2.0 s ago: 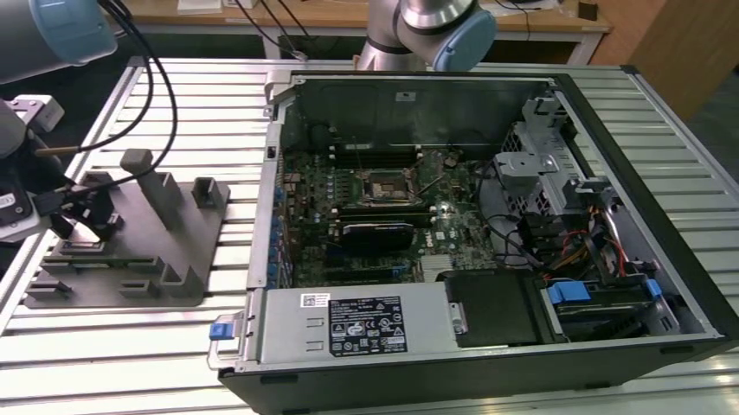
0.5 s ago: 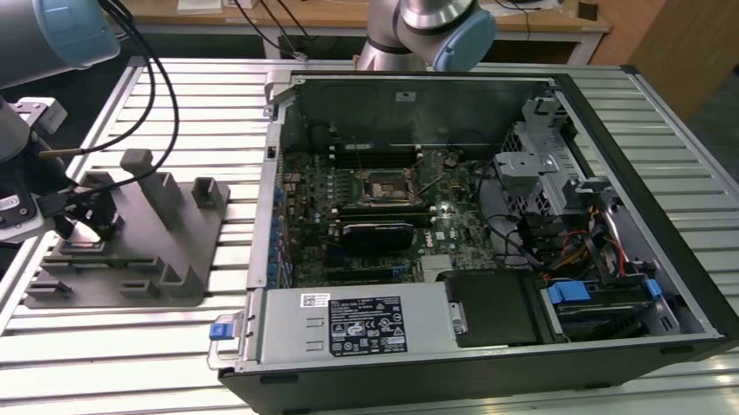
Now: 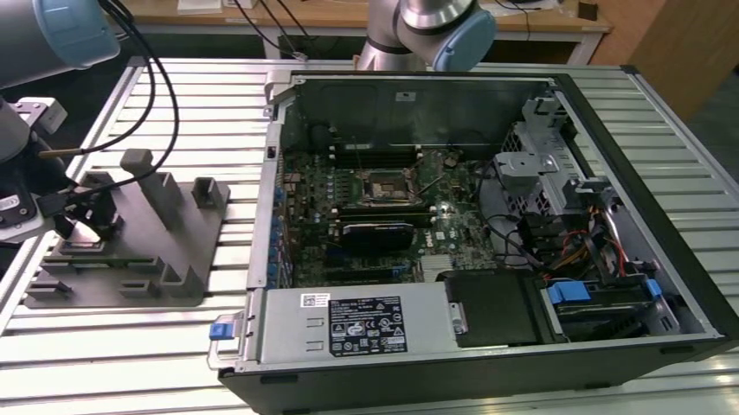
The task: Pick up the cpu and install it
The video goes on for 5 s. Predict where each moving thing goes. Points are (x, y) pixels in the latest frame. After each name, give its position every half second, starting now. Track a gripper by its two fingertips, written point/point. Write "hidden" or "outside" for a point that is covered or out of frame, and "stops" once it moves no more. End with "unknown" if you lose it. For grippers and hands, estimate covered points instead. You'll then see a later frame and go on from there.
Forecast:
silver square CPU: (83, 234) (83, 234) (82, 231) (80, 227) (74, 221) (68, 215) (61, 207) (53, 200) (44, 192) (36, 183) (29, 174)
gripper: (109, 234)/(75, 234) (108, 235)/(77, 234) (107, 233)/(75, 233) (103, 229)/(71, 228) (99, 225)/(67, 224) (95, 220)/(62, 219) (89, 213)/(55, 212) (83, 205)/(48, 204) (76, 196)/(40, 196) (69, 187)/(32, 187) (62, 178)/(24, 178)

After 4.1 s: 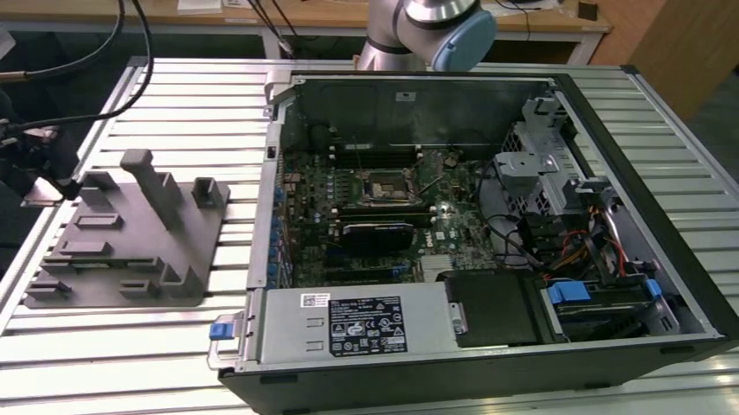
silver square CPU: (43, 190) (35, 181) (27, 173) (19, 164) (12, 155) (8, 146) (4, 137) (1, 129) hidden hidden hidden
gripper: (74, 194)/(39, 194) (68, 186)/(31, 185) (60, 176)/(23, 176) (53, 166)/(14, 166) (46, 157)/(6, 157) (38, 146)/outside (30, 136)/outside (25, 129)/outside (19, 119)/outside (16, 112)/outside (14, 110)/outside

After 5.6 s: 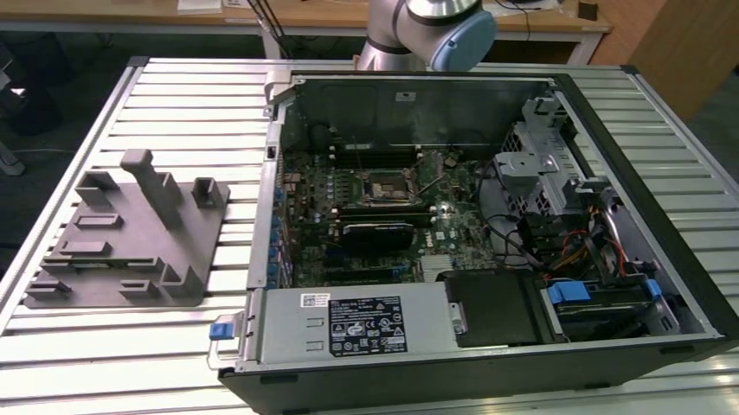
silver square CPU: hidden (0, 110) (3, 108) (12, 106) (29, 106) (47, 106) (66, 106) (89, 106) (111, 105) (134, 105) (157, 105)
gripper: (16, 110)/outside (21, 110)/outside (32, 110)/outside (47, 110)/(5, 112) (67, 110)/(24, 112) (85, 110)/(43, 112) (100, 110)/(58, 112) (132, 110)/(89, 112) (149, 110)/(107, 112) (168, 110)/(126, 112) (188, 110)/(145, 111)

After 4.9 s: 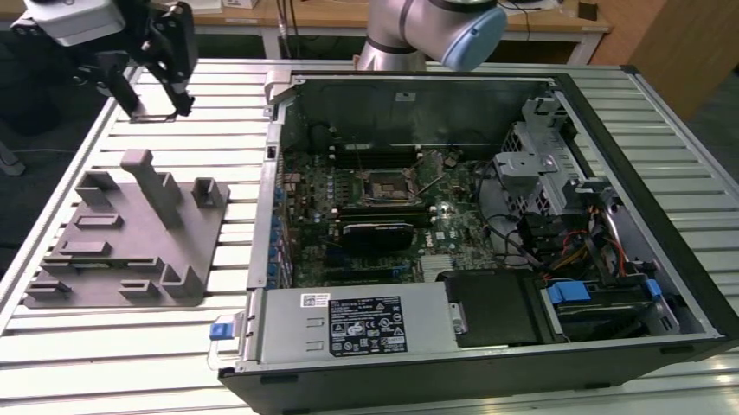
silver square CPU: (152, 105) (175, 104) (199, 104) (219, 104) (241, 104) (266, 103) (288, 103) (309, 103) (330, 103) (346, 107) (361, 112)
gripper: (184, 110)/(141, 111) (205, 110)/(163, 111) (227, 110)/(184, 111) (247, 110)/(205, 111) (268, 110)/(225, 111) (290, 110)/(247, 111) (311, 110)/(269, 111) (333, 110)/(291, 111) (353, 110)/(311, 111) (369, 113)/(327, 114) (382, 119)/(342, 120)

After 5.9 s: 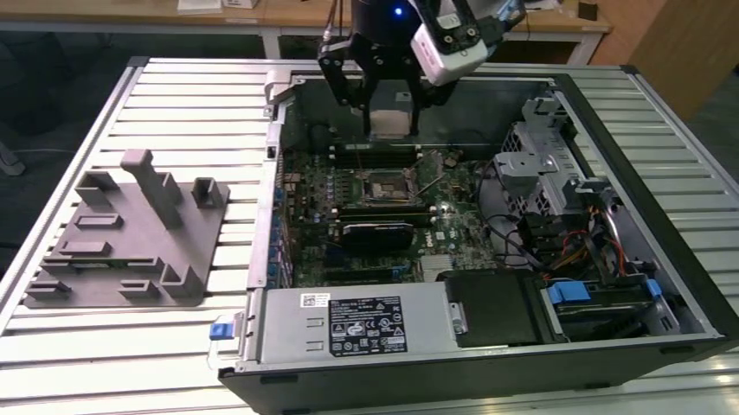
silver square CPU: (389, 122) (394, 127) (395, 130) (397, 134) (398, 138) (398, 143) (397, 148) (396, 152) (395, 155) stops
gripper: (409, 130)/(369, 130) (414, 135)/(375, 135) (413, 137)/(375, 136) (415, 141)/(378, 140) (415, 145)/(379, 145) (414, 150)/(379, 149) (413, 155)/(378, 154) (412, 160)/(378, 159) stops

